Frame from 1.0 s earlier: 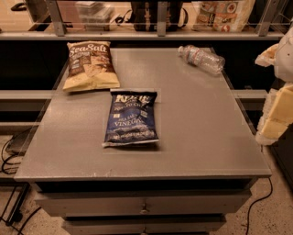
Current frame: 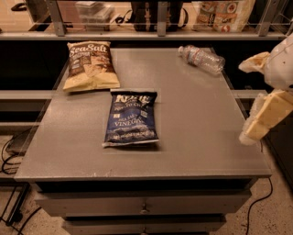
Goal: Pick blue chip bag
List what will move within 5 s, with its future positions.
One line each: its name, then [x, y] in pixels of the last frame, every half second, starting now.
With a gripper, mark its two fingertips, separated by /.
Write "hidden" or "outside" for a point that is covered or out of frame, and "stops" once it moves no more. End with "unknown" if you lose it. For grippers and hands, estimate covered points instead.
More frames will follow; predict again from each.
blue chip bag: [131, 118] [131, 118] [131, 118] [131, 118] [131, 118] [131, 118] [131, 118] [129, 120] [127, 117] [131, 105] [139, 85]
robot gripper with padded fingers: [240, 67]/[245, 140] [219, 71]/[221, 141] [198, 75]/[196, 143] [186, 78]/[183, 142] [169, 82]/[164, 141] [157, 89]/[150, 144] [151, 99]/[141, 149] [145, 107]/[138, 141] [142, 112]/[137, 134] [149, 102]/[148, 110] [158, 78]/[157, 87]

